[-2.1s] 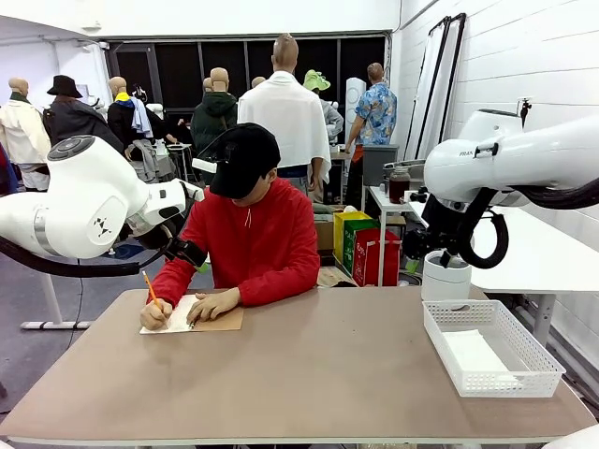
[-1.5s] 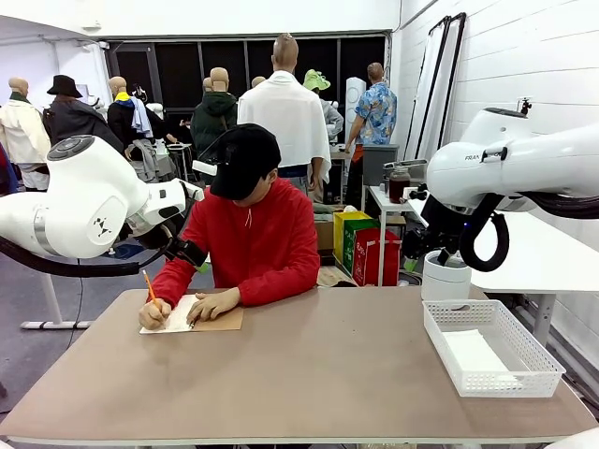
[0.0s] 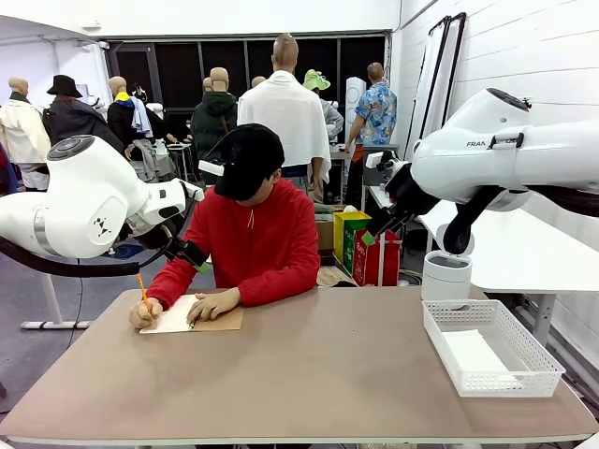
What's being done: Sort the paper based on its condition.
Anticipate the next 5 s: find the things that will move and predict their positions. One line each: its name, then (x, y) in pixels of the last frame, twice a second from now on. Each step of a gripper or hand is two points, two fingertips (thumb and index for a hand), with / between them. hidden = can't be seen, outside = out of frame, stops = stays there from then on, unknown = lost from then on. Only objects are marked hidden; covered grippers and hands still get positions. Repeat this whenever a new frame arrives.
orange pencil: (146, 301) (139, 298) (132, 295) (128, 294) hidden (265, 316) stops
white notebook paper: (173, 314) (173, 314) (173, 314) (173, 314) (173, 314) (173, 311) (174, 310) (178, 307) (185, 300) (194, 290) (201, 282)
hand on the left: (155, 313)/(152, 322) (144, 312)/(138, 319) (132, 310)/(124, 316) (142, 309)/(133, 316) (183, 309)/(176, 319) (188, 314)/(185, 322) (187, 316)/(182, 326) (194, 310)/(189, 319) (209, 300)/(202, 307) (223, 288)/(217, 294) (226, 278)/(221, 283)
hand on the right: (196, 296)/(188, 321) (196, 296)/(188, 321) (196, 296)/(188, 321) (208, 294)/(203, 314) (239, 290)/(241, 296) (262, 305)/(269, 308) (209, 304)/(203, 322) (206, 304)/(196, 325) (208, 304)/(196, 325) (208, 304)/(196, 325) (210, 296)/(198, 316)

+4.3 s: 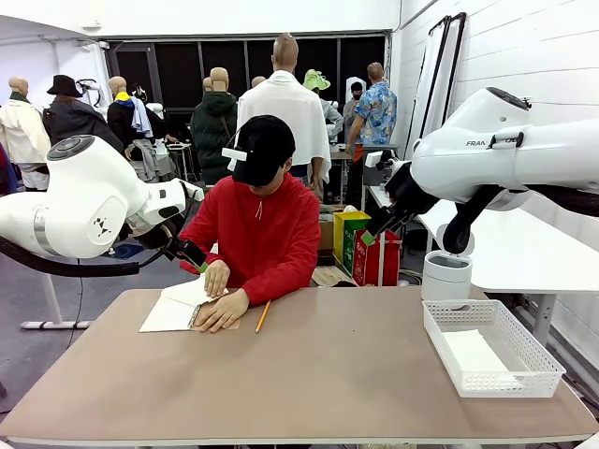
white notebook paper: (192, 293) (197, 285) (206, 278) (215, 270) (223, 266) (233, 266) (239, 264) (243, 260) (245, 258) hidden hidden
hand on the left: (220, 291)/(213, 297) (227, 283)/(222, 289) (224, 269)/(219, 275) (221, 255)/(217, 261) (223, 249)/(220, 256) (228, 254)/(225, 261) (232, 254)/(234, 263) (236, 250)/(244, 262) (239, 246)/(250, 259) (243, 241)/(251, 253) (247, 237)/(252, 247)
hand on the right: (208, 304)/(196, 325) (208, 304)/(196, 325) (214, 283)/(201, 304) (221, 263)/(206, 284) (235, 267)/(230, 273) (242, 269)/(238, 275) (246, 263)/(239, 269) (247, 252)/(236, 259) (248, 245)/(233, 253) (247, 244)/(231, 252) (246, 243)/(229, 250)

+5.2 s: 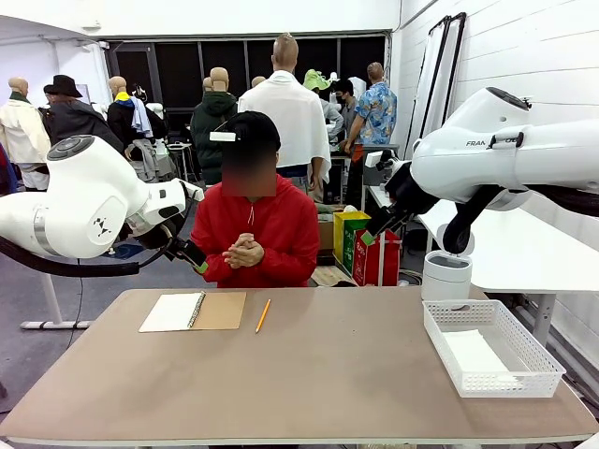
orange pencil: (263, 316) (263, 316) (263, 316) (263, 316) (263, 316) (263, 316) (263, 316) (263, 316) (260, 313) (216, 290) (168, 284)
hand on the left: (248, 235)/(253, 245) (237, 243)/(248, 254) (235, 241)/(229, 254) (231, 243)/(217, 261) (226, 243)/(216, 259) (227, 265)/(221, 275) (225, 270)/(223, 278) (222, 268)/(223, 277) (226, 271)/(225, 284) (208, 283)/(204, 292) (178, 293)/(176, 300)
hand on the right: (245, 242)/(228, 250) (250, 234)/(234, 248) (247, 236)/(228, 247) (239, 237)/(222, 252) (241, 256)/(234, 265) (271, 308)/(289, 312) (271, 308)/(290, 312) (262, 293)/(276, 298) (268, 296)/(275, 301) (236, 279)/(236, 290) (205, 281)/(199, 298)
robot's right gripper: (390, 231)/(365, 241) (390, 231)/(365, 241) (390, 231)/(365, 241) (390, 231)/(365, 241) (390, 231)/(365, 241) (390, 231)/(365, 241) (390, 231)/(365, 241) (390, 231)/(365, 241) (386, 233)/(362, 245) (352, 249)/(333, 266) (340, 267)/(324, 285)

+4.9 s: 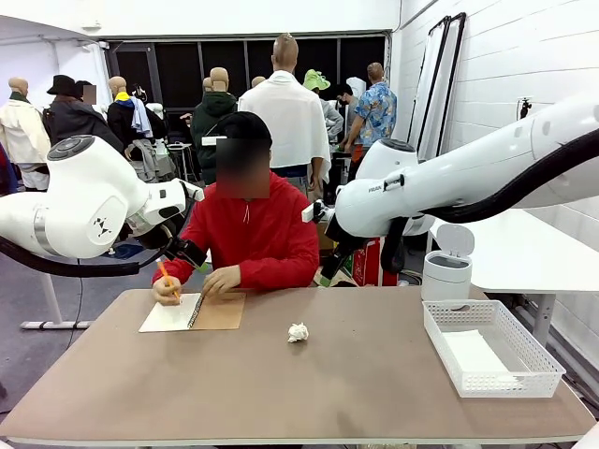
orange pencil: (168, 281) (165, 298) (163, 301) (161, 300) (159, 299) (158, 299) (155, 300) (155, 300) (156, 299) (154, 300) (151, 300)
white notebook paper: (298, 333) (298, 333) (298, 333) (298, 333) (298, 333) (298, 333) (298, 333) (298, 333) (299, 334) (315, 312) (340, 290)
hand on the left: (178, 289)/(176, 297) (179, 308)/(178, 315) (177, 311)/(177, 319) (176, 311)/(175, 318) (174, 311)/(174, 318) (173, 311)/(172, 318) (170, 311)/(168, 319) (170, 311)/(168, 319) (170, 311)/(168, 319) (167, 311)/(164, 319) (163, 311)/(160, 319)
hand on the right: (207, 279)/(202, 295) (197, 290)/(188, 311) (194, 292)/(185, 315) stops
robot's right gripper: (341, 266)/(324, 284) (341, 266)/(324, 284) (334, 276)/(318, 294) (316, 298)/(302, 316) (308, 314)/(295, 332) (306, 320)/(295, 337) (306, 324)/(295, 340) (305, 327)/(295, 343) (302, 334)/(297, 342) (302, 333)/(300, 336) (336, 295)/(334, 297)

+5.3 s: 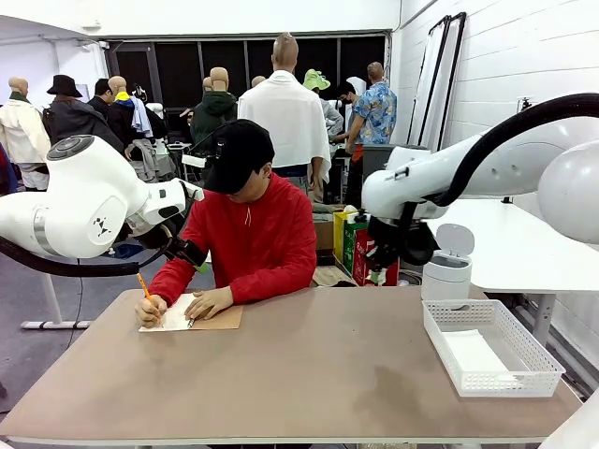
orange pencil: (150, 300) (148, 300) (145, 300) (142, 300) (139, 300) (138, 301) (137, 301) (167, 289) (233, 292) (262, 300) (267, 310)
white notebook paper: (376, 276) (387, 275) (388, 274) (417, 256) (438, 249) (446, 252) (449, 254) (450, 258) hidden hidden hidden
hand on the left: (160, 311)/(158, 320) (157, 311)/(155, 320) (154, 311)/(152, 320) (151, 312)/(148, 320) (147, 313)/(143, 321) (145, 313)/(141, 321) (144, 313)/(140, 321) (161, 302)/(154, 311) (204, 289)/(198, 297) (207, 297)/(201, 307) (186, 316)/(182, 327)
hand on the right: (193, 293)/(184, 315) (193, 293)/(184, 315) (193, 293)/(184, 315) (193, 293)/(184, 315) (193, 293)/(184, 315) (193, 293)/(184, 315) (193, 293)/(184, 315) (201, 283)/(195, 301) (241, 287)/(242, 297) (259, 295)/(264, 300) (254, 305)/(259, 309)
robot's right gripper: (373, 281)/(370, 282) (389, 279)/(385, 281) (391, 277)/(387, 278) (419, 258)/(414, 259) (441, 251)/(436, 251) (449, 253)/(444, 253) (453, 256)/(448, 256) (457, 258)/(444, 259) (464, 256)/(435, 256) stops

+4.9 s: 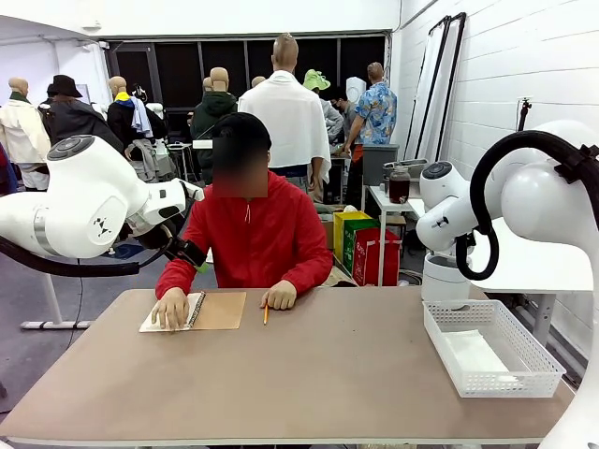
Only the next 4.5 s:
white notebook paper: (172, 312) (174, 310) (176, 308) (181, 299) (183, 292) (182, 290) (181, 288) (187, 283) (197, 277) (214, 268)
hand on the left: (186, 316)/(182, 327) (187, 316)/(182, 326) (191, 314)/(184, 324) (203, 303)/(195, 312) (207, 295)/(199, 304) (203, 295)/(194, 305) (198, 294)/(189, 305) (205, 289)/(196, 298) (220, 280)/(212, 288) (227, 262)/(221, 268)
hand on the right: (262, 305)/(269, 307) (221, 305)/(218, 318) (205, 304)/(196, 324) (206, 303)/(194, 325) (206, 303)/(194, 325) (206, 303)/(194, 325) (206, 303)/(194, 325) (206, 303)/(194, 325) (206, 303)/(194, 325) (204, 296)/(195, 314)
robot's right gripper: (465, 253)/(434, 253) (465, 253)/(434, 253) (459, 248)/(429, 249) (429, 226)/(398, 228) (396, 232)/(368, 238) (391, 234)/(367, 243) (390, 235)/(365, 243) (373, 239)/(351, 248) (373, 246)/(353, 259) (372, 249)/(353, 263)

